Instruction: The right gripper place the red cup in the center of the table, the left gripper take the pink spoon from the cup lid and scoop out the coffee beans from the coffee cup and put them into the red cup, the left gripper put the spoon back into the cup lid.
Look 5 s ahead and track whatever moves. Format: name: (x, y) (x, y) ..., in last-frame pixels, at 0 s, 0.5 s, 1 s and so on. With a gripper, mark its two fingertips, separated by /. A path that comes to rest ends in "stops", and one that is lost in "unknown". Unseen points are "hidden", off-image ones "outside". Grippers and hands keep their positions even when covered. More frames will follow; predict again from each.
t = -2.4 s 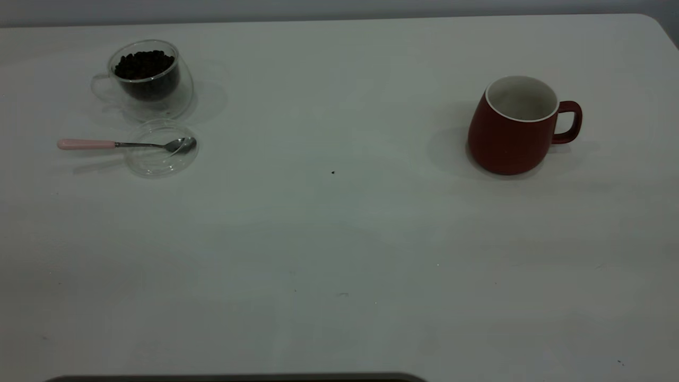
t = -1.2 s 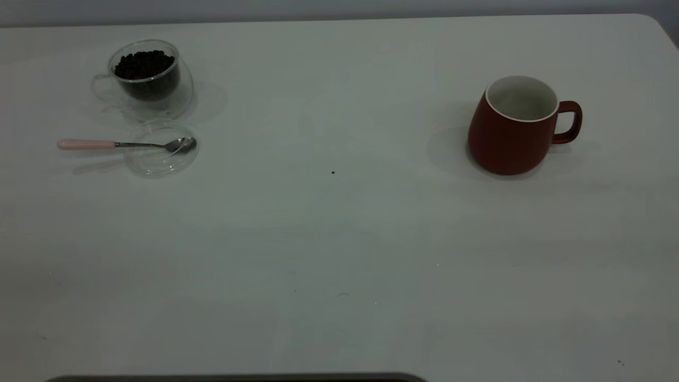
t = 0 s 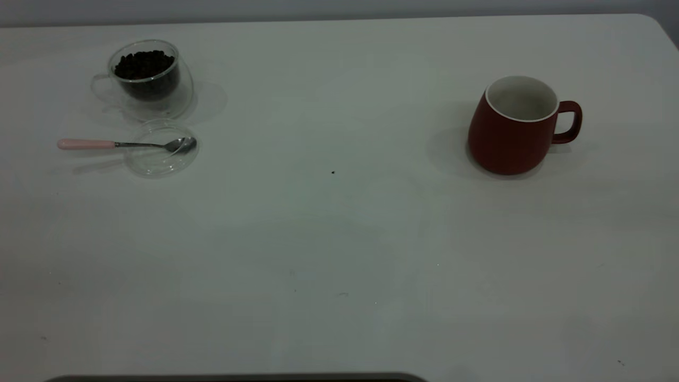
red cup: (519, 124) (519, 124) (519, 124) (519, 124) (460, 114) (359, 111) (341, 113) stops
robot's right gripper: outside outside (620, 85)/(633, 50) (585, 141)/(587, 106) (504, 144)/(507, 109) (389, 132)/(392, 97) (394, 100)/(402, 74) (470, 95)/(479, 86) outside outside outside

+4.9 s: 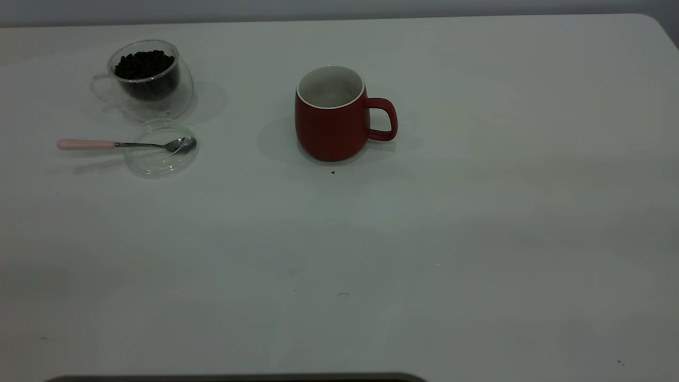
robot's left gripper: outside outside outside outside outside outside outside outside/(2, 112) (13, 150)/(31, 123) (60, 154)/(78, 131) (79, 142)/(95, 119)

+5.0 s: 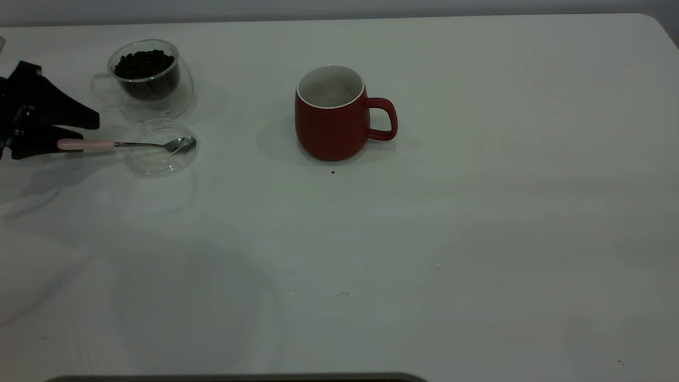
pink-handled spoon: (126, 144) (126, 144) (123, 138) (120, 130) (111, 90) (98, 26) (103, 56) (109, 72) (110, 73) (98, 67) (91, 59)
robot's left gripper: (79, 142)/(95, 119) (76, 159)/(92, 139) (82, 150)/(88, 143) (59, 136)/(62, 131) (52, 103)/(52, 97) (39, 27)/(40, 21) (57, 75)/(58, 69) (64, 84)/(66, 77) (65, 83)/(66, 75) (52, 75)/(52, 66) (39, 69)/(38, 60)

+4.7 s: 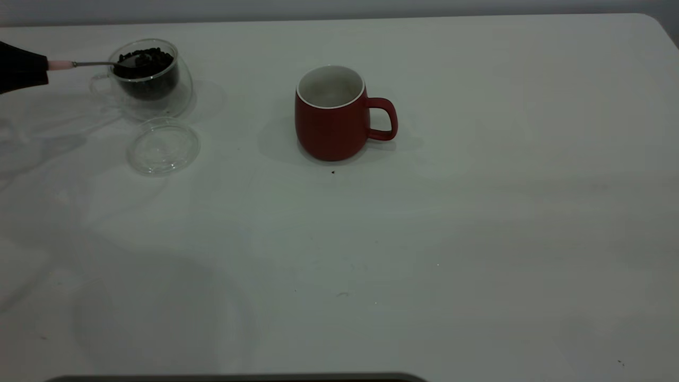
pink-handled spoon: (91, 64) (92, 57) (142, 44) (193, 37) (244, 46) (259, 59) (267, 72) (273, 77) (280, 76) hidden hidden
robot's left gripper: (40, 73)/(40, 64) (39, 69)/(39, 60) (84, 53)/(83, 44) (158, 48)/(159, 39) (208, 54)/(209, 45) (209, 73)/(211, 66) (220, 75)/(221, 69) (230, 80)/(232, 77) (238, 77)/(240, 75) outside (17, 31)/(18, 25)

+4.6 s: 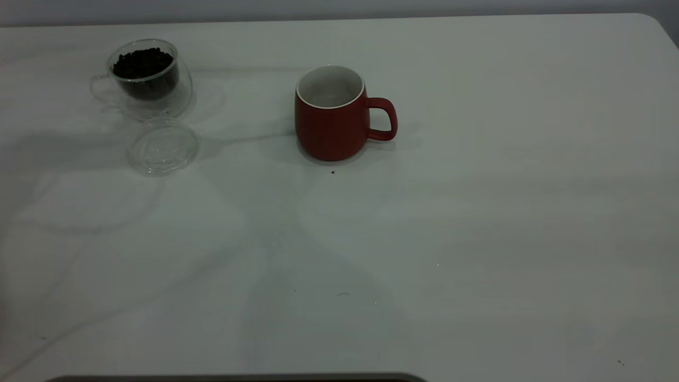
pink-handled spoon: hidden hidden hidden (100, 131) (112, 128) (124, 135) (127, 138) stops
robot's left gripper: outside (5, 64)/(6, 57) (33, 120)/(34, 113) (46, 137)/(47, 131) (63, 134)/(64, 128) (76, 140)/(77, 134) (76, 144)/(79, 134) (71, 148)/(78, 124) (1, 95)/(10, 67) outside outside

